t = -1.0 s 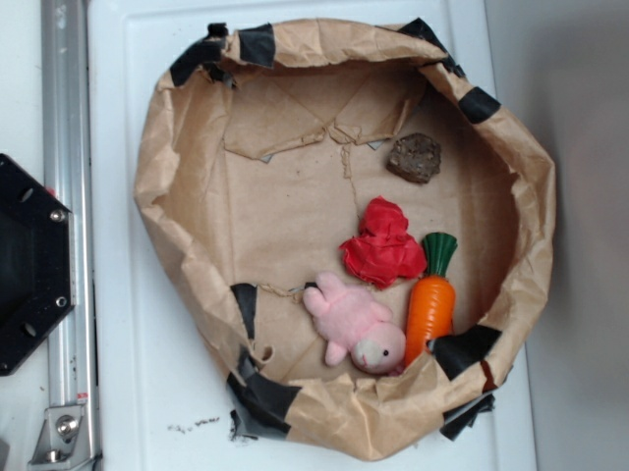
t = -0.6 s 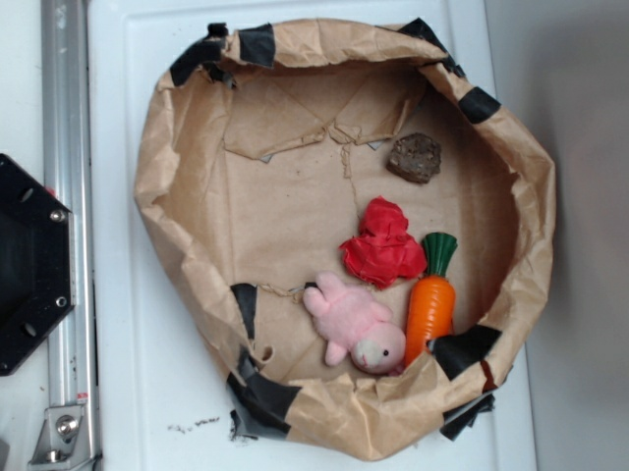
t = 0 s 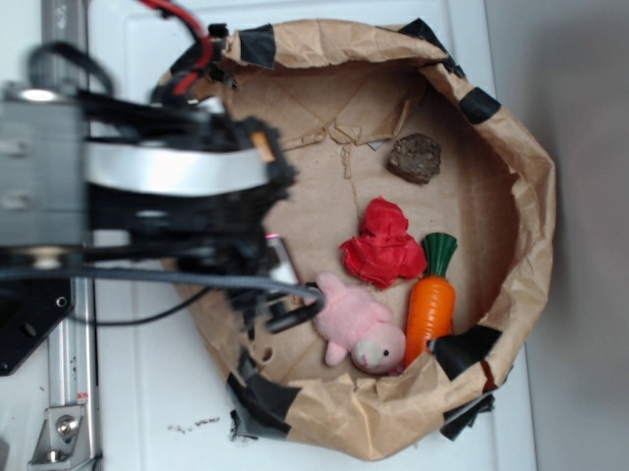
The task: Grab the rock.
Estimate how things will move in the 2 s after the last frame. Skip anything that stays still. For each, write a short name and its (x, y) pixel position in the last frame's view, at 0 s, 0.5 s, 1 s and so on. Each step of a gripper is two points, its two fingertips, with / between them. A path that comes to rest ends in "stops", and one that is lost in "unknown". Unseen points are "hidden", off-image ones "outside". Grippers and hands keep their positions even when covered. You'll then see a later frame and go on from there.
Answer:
black robot gripper: (279, 250)/(246, 132) (379, 231)/(367, 121) (405, 208)/(395, 113) (406, 184)/(398, 135) (390, 180)/(382, 131)

